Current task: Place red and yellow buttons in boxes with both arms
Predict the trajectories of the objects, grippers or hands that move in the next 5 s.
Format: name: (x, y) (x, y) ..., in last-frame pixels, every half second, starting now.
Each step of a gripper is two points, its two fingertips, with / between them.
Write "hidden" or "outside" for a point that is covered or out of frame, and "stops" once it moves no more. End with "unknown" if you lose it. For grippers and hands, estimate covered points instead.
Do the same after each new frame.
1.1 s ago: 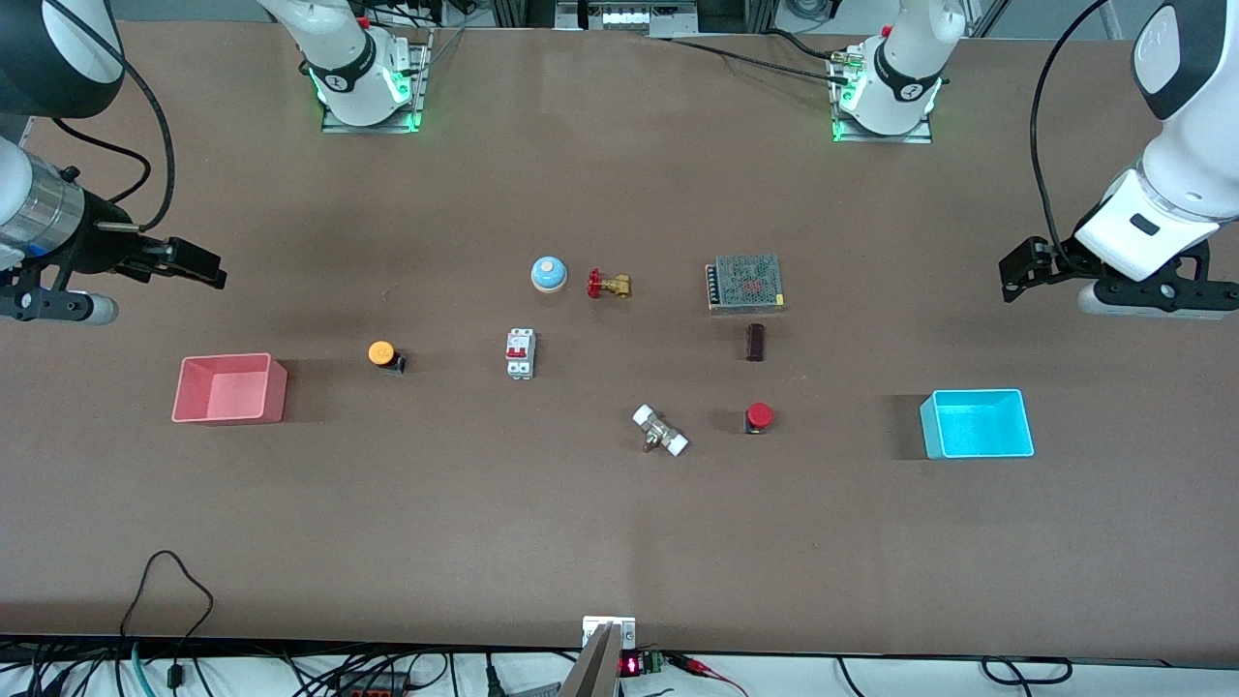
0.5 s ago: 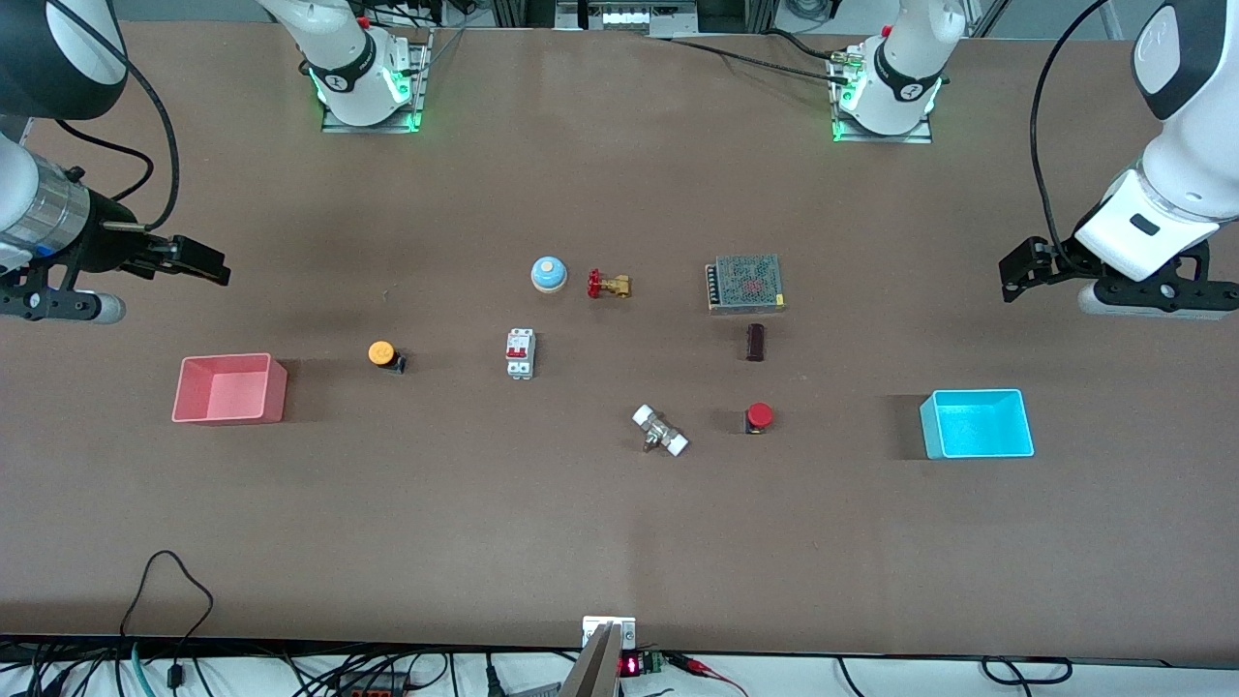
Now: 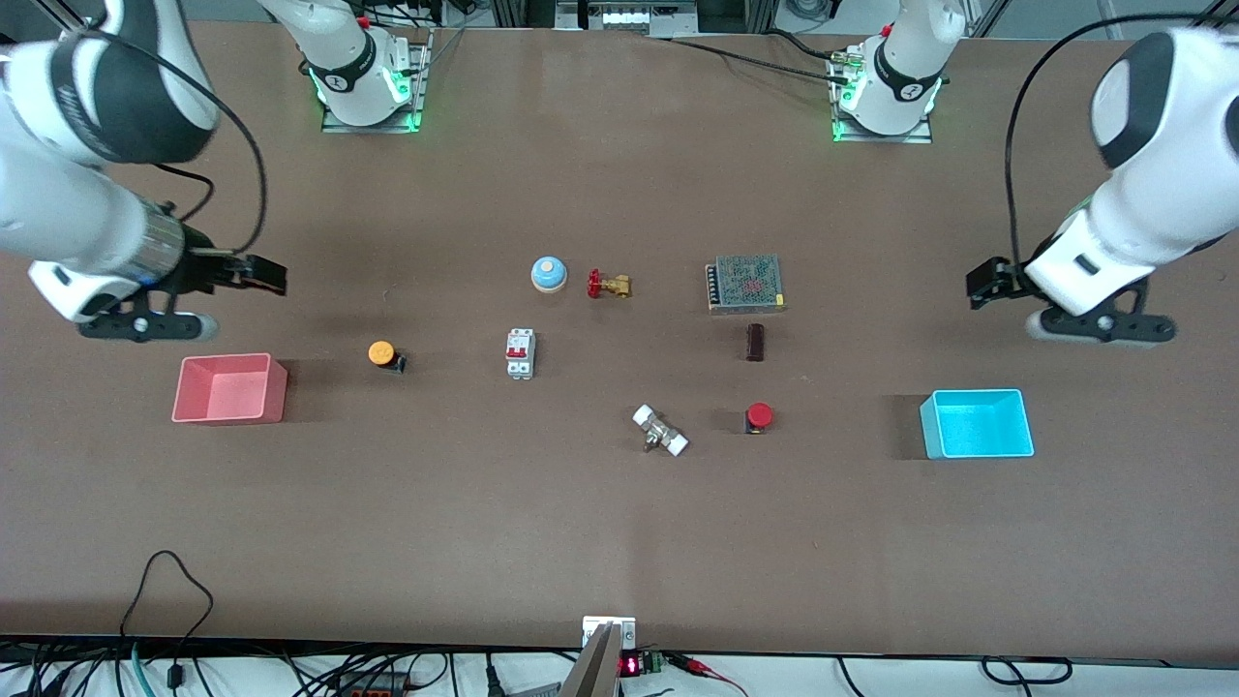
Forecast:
yellow push button: (385, 356) (385, 356) (385, 356) (385, 356) (385, 356) (385, 356) (348, 359) (217, 359) (212, 380) (230, 389) (234, 393)
red push button: (757, 418) (757, 418) (757, 418) hidden hidden hidden hidden (953, 431) (981, 434) (973, 427) (972, 426)
robot's left gripper: (977, 303)/(1049, 308) (854, 356)/(915, 369) (765, 417)/(820, 427) (730, 422)/(784, 428) (731, 422)/(779, 427) (743, 427)/(763, 428) (805, 434)/(827, 433) (966, 433)/(990, 430) (971, 436)/(993, 435) (965, 431)/(986, 429) (961, 431)/(982, 429)
robot's right gripper: (210, 285)/(276, 287) (295, 326)/(352, 328) (339, 349)/(391, 349) (353, 356)/(404, 355) (359, 361)/(408, 360) (377, 362)/(400, 361) (345, 369)/(370, 369) (188, 364)/(217, 361) (208, 390)/(234, 387) (221, 397)/(246, 394) (206, 398)/(255, 392)

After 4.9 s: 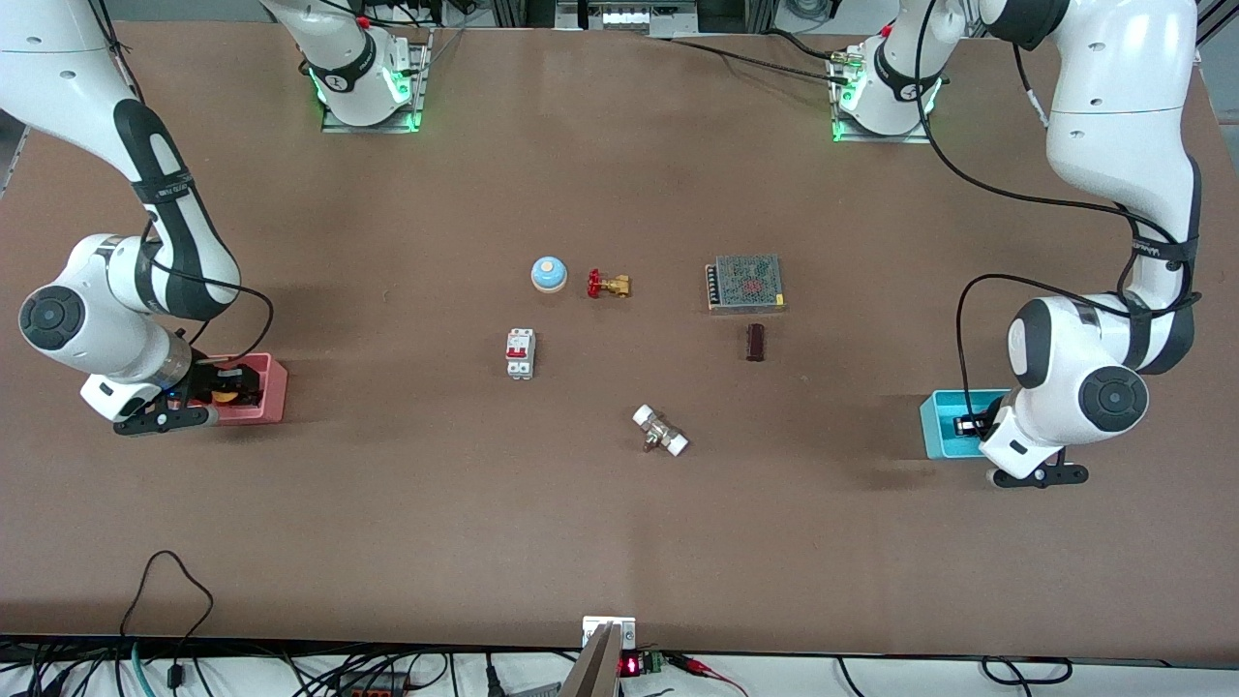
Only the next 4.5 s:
robot's left gripper: (963, 431)/(984, 429) (959, 432)/(982, 430) (951, 433)/(1005, 430) (975, 410)/(1037, 410) (1015, 407)/(1092, 412) (1022, 358)/(1097, 361) (1012, 302)/(1086, 307) stops
robot's right gripper: (212, 398)/(252, 392) (181, 398)/(238, 391) (140, 355)/(207, 348) (142, 269)/(216, 268) (162, 266)/(235, 269) stops

